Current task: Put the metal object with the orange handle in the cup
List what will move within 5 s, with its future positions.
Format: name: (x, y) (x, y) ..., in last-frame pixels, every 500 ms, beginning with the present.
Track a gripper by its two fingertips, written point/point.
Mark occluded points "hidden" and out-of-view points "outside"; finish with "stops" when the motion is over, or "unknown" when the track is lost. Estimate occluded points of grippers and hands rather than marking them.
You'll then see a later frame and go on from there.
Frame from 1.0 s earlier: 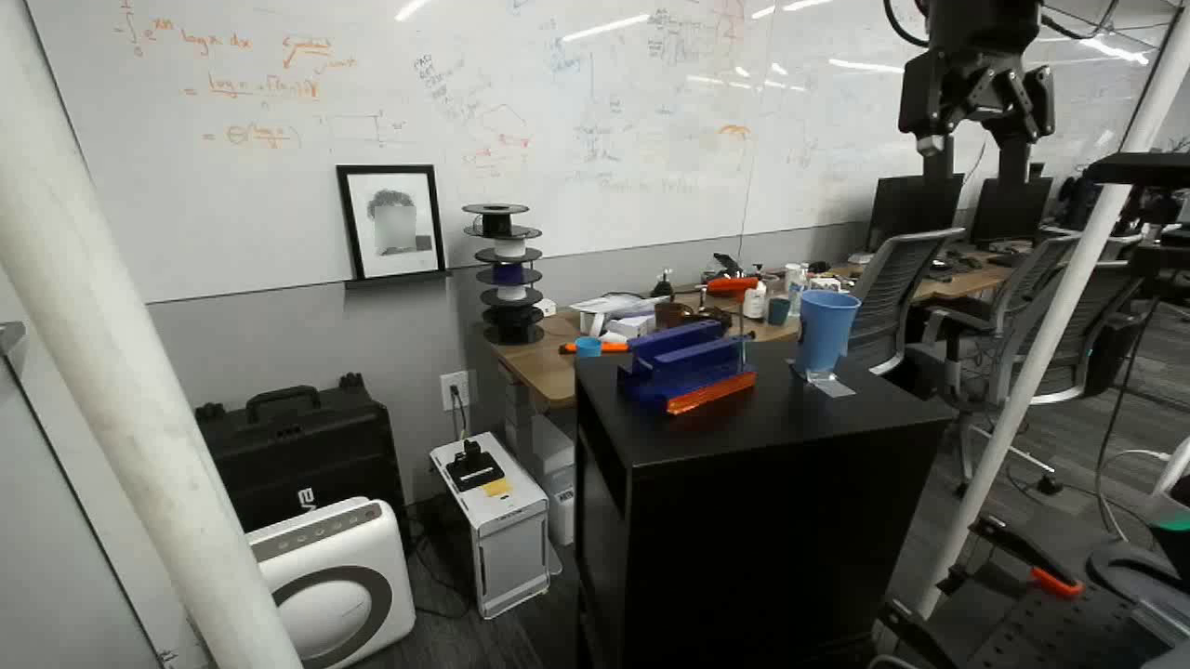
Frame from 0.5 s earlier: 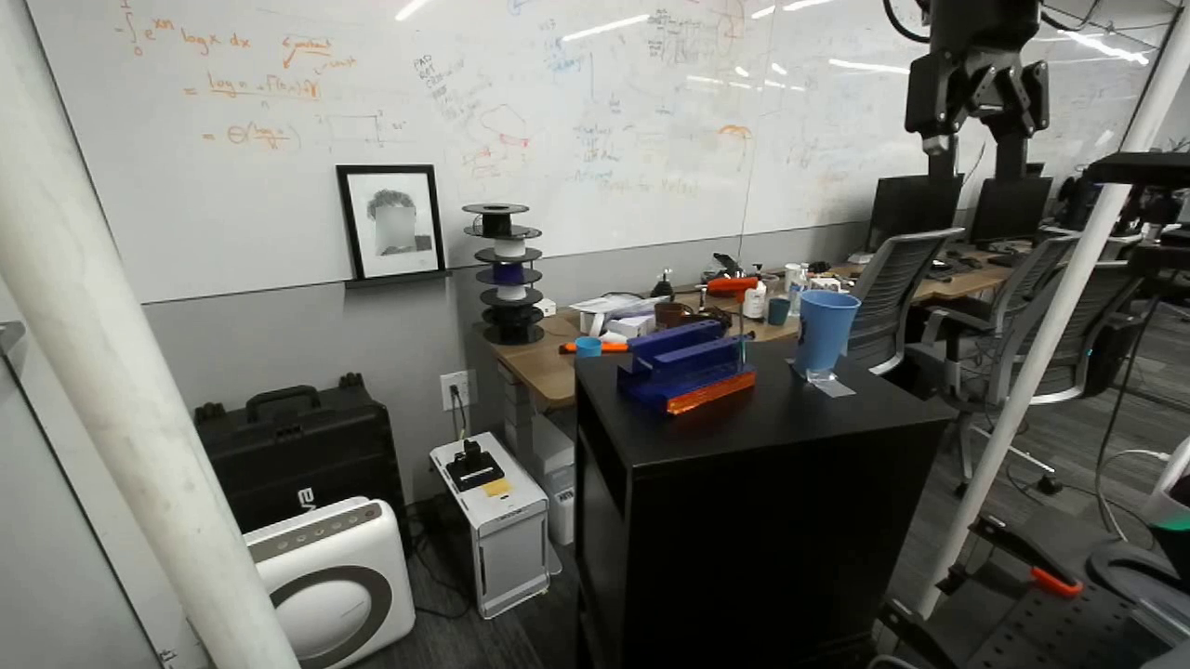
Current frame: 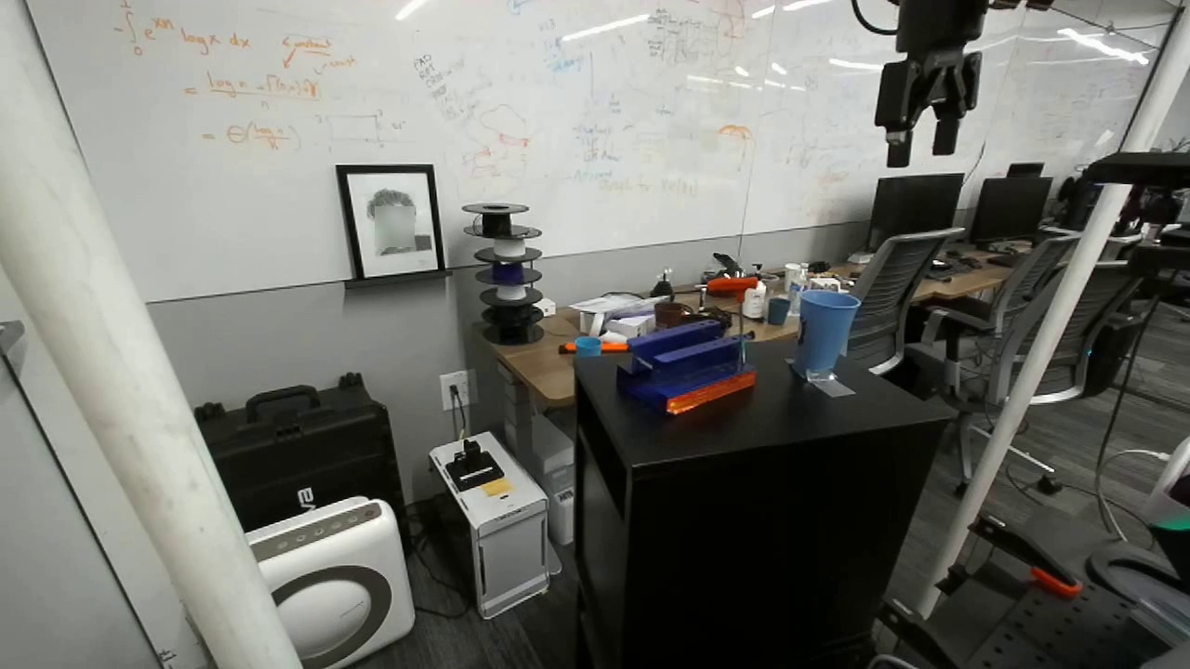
metal T-handle hex key with orange handle: (738, 310) (738, 310) (738, 310) (738, 310) (738, 310) (740, 306) (741, 288) (745, 238) (767, 194) (811, 216) (832, 256)
gripper: (942, 158)/(900, 170) (844, 206)/(819, 215) (777, 248)/(763, 255) (752, 274)/(742, 280) (741, 292)/(736, 298) (752, 288)/(751, 290) (750, 274)/(749, 276) (752, 218)/(751, 220) (790, 154)/(786, 157) (839, 182)/(833, 185) (848, 235)/(841, 238)

